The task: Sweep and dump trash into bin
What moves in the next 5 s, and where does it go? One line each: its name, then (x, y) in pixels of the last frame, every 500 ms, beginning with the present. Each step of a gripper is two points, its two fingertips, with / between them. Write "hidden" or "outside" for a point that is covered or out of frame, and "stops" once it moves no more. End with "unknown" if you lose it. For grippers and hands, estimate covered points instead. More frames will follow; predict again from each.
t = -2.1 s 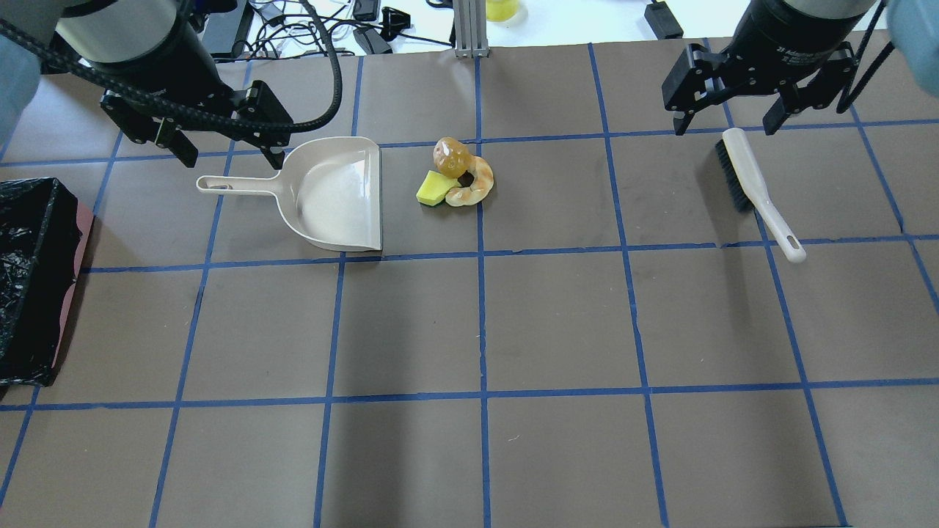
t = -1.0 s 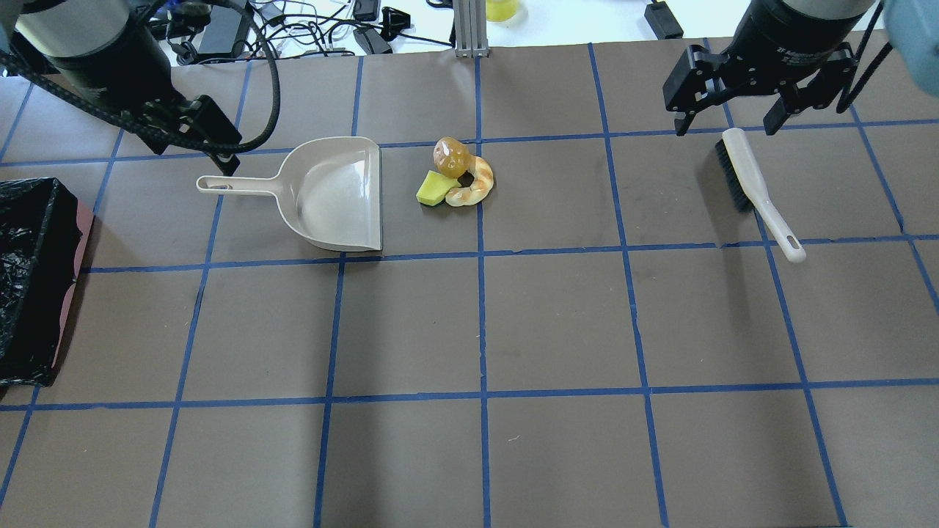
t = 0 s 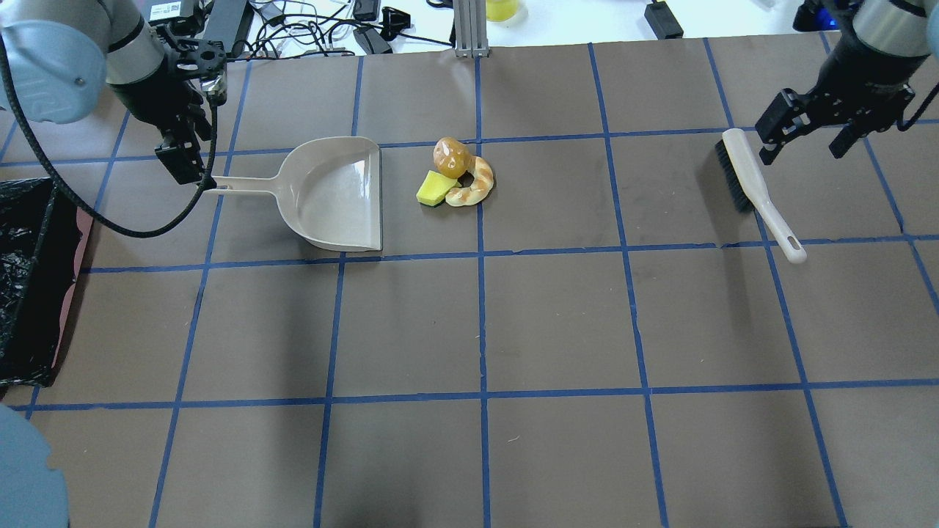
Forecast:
white brush with black bristles: (756, 189) (756, 189) (756, 189) (755, 189) (754, 189) (751, 185) (701, 168) (628, 149) (574, 164) (523, 179) (505, 184)
robot's left gripper: (211, 145)/(212, 190) (208, 159)/(198, 202) (204, 158)/(196, 199) (210, 151)/(207, 194) (222, 157)/(220, 198) (237, 168)/(233, 205) (240, 172)/(236, 205) (240, 182)/(237, 205) stops
robot's right gripper: (764, 160)/(830, 154) (773, 203)/(828, 195) (763, 232)/(813, 221) (766, 243)/(805, 235) (773, 244)/(792, 240) (770, 239)/(785, 236) (709, 221)/(725, 219) (625, 202)/(641, 202) (563, 213)/(579, 213) (523, 235)/(539, 233) (504, 242)/(519, 241)

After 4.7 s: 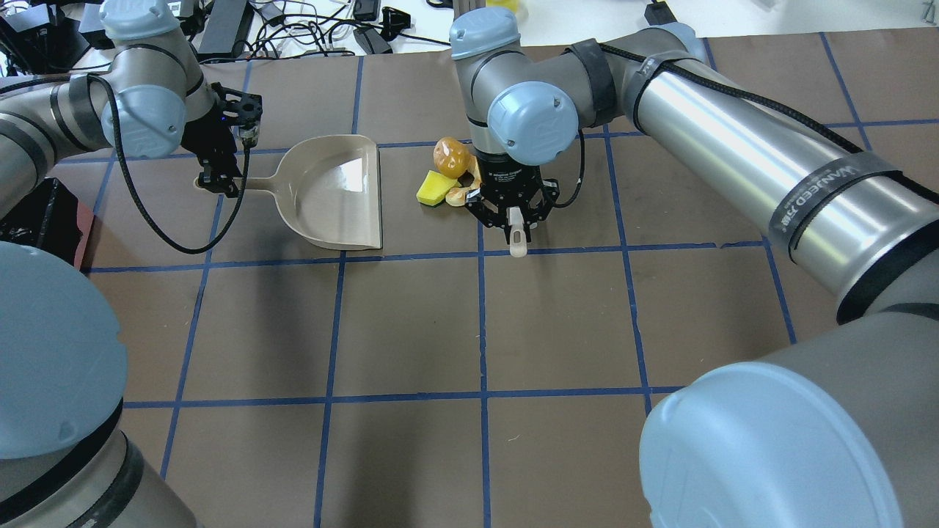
white brush with black bristles: (512, 183) (500, 185) (486, 184) (459, 189) (432, 186) (402, 185) (371, 197) (340, 208) (342, 206) (378, 189) (415, 176)
yellow sponge: (436, 188) (436, 188) (433, 189) (412, 203) (393, 206) (362, 210) hidden hidden hidden (330, 219) (330, 219)
round brown bun: (452, 157) (451, 157) (447, 157) (410, 162) (384, 155) (371, 155) hidden hidden hidden (354, 176) (355, 176)
curved croissant: (474, 183) (472, 183) hidden hidden hidden hidden hidden (402, 194) hidden hidden (396, 192)
robot's right gripper: (512, 241)/(528, 239) (500, 241)/(515, 240) (484, 240)/(499, 240) (459, 245)/(475, 244) (430, 242)/(445, 241) (400, 238)/(415, 238) (364, 250)/(380, 250) (332, 269)/(347, 270) (317, 261)/(334, 261) (374, 243)/(390, 242) (423, 225)/(438, 224)

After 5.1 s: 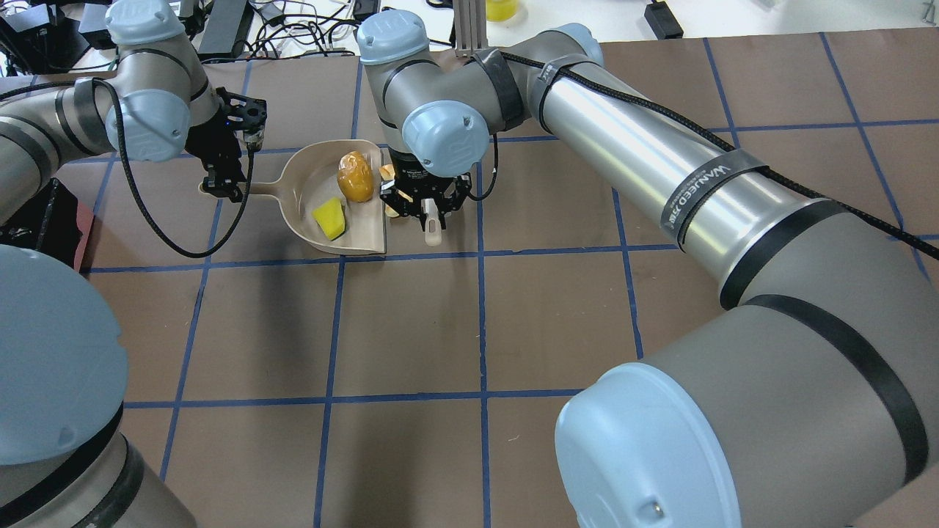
beige dustpan: (320, 195) (320, 195) (320, 195) (320, 195) (320, 195) (320, 195) (321, 194) (312, 182) (258, 179) (141, 193) (28, 207)
white brush with black bristles: (425, 173) (416, 184) (386, 199) (352, 210) (337, 215) (362, 201) (431, 160) (560, 133) (667, 145) (730, 156) (753, 172)
yellow sponge: (330, 219) (330, 219) (330, 219) hidden (310, 214) (312, 221) (315, 220) (308, 211) (255, 213) (136, 232) (21, 248)
round brown bun: (355, 176) (355, 176) (354, 177) hidden hidden (323, 170) (323, 166) (313, 155) (263, 153) (151, 161) (44, 167)
curved croissant: (396, 192) (396, 191) hidden hidden hidden (324, 195) (326, 192) (317, 180) (267, 179) (153, 192) (45, 204)
robot's left gripper: (242, 189)/(240, 203) (242, 190)/(240, 204) (241, 190)/(239, 204) (242, 190)/(240, 204) (243, 190)/(241, 204) (244, 190)/(242, 204) (242, 190)/(240, 204) (232, 186)/(231, 200) (174, 186)/(171, 200) (53, 196)/(47, 213) outside
robot's right gripper: (427, 228)/(442, 226) (421, 239)/(435, 239) (381, 254)/(396, 254) (334, 268)/(350, 269) (330, 267)/(346, 268) (359, 252)/(375, 253) (428, 215)/(444, 215) (554, 189)/(571, 190) (672, 196)/(689, 196) (749, 209)/(765, 208) (769, 224)/(785, 224)

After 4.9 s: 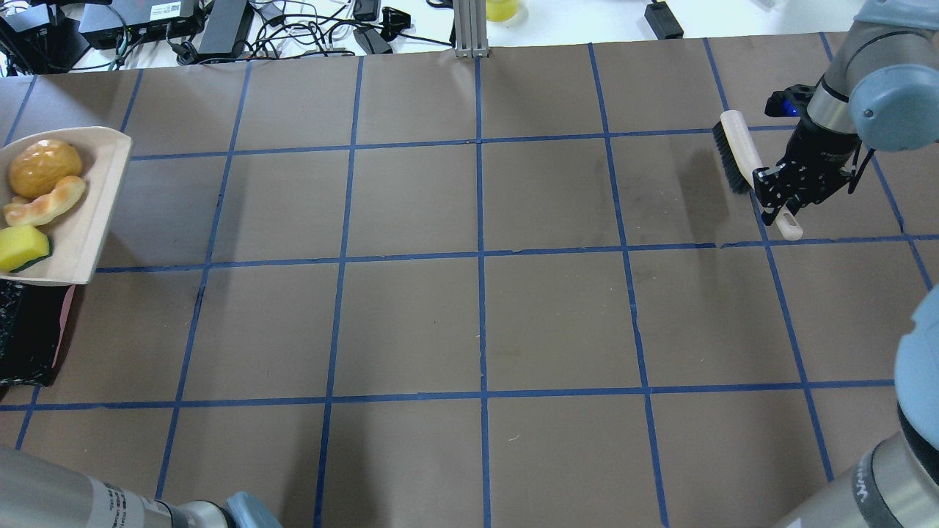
beige dustpan: (32, 205) (16, 213) (0, 221) (0, 232) hidden hidden hidden (0, 245) hidden hidden hidden
white brush with black bristles: (751, 170) (756, 178) (762, 186) (763, 186) (763, 191) (761, 195) stops
round brown bun: (44, 167) hidden hidden hidden hidden hidden hidden (4, 314) (3, 318) stops
curved croissant: (45, 204) hidden hidden hidden hidden hidden hidden (2, 292) (1, 297) stops
robot's right gripper: (766, 222)/(782, 221) (772, 234)/(787, 233) (773, 239)/(789, 238) (774, 238)/(790, 238) (773, 244)/(789, 244) (774, 248)/(793, 247) (770, 248)/(798, 246) (770, 243)/(800, 242) (791, 204)/(829, 201) (821, 156)/(891, 150) (803, 135)/(883, 129)

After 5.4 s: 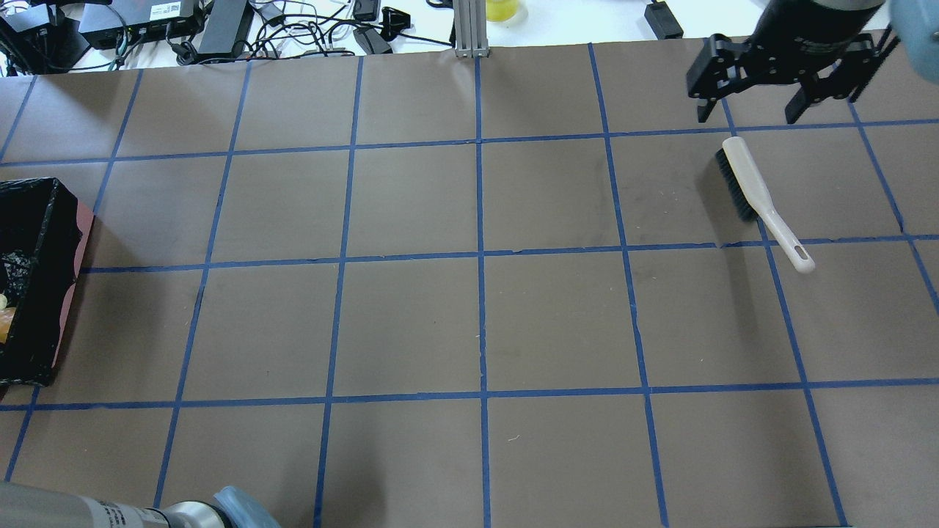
beige dustpan: hidden hidden (1, 227) (17, 188) (140, 164) (238, 163) (276, 170) (313, 178) (320, 185) (330, 189) (335, 191)
robot's left gripper: outside outside outside outside (34, 120)/(23, 140) (143, 147)/(138, 164) (210, 157)/(206, 172) (232, 163)/(229, 178) (243, 172)/(239, 185) (256, 171)/(251, 185) (258, 168)/(253, 185)
robot's right gripper: (703, 117)/(784, 118) (652, 120)/(732, 125) (650, 120)/(731, 124) (643, 120)/(723, 126) (643, 128)/(724, 134) (645, 137)/(726, 141) (648, 145)/(730, 145) stops

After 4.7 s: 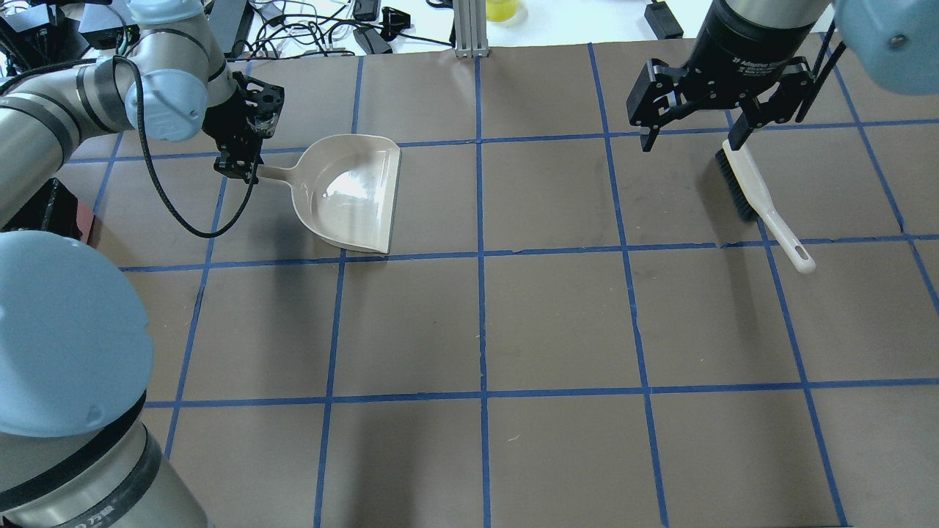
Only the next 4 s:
robot's left gripper: (258, 171)/(254, 185) (257, 161)/(251, 181) (275, 138)/(271, 156) (277, 121)/(282, 142) (242, 112)/(273, 147) (210, 136)/(268, 163) (181, 124)/(246, 143) stops

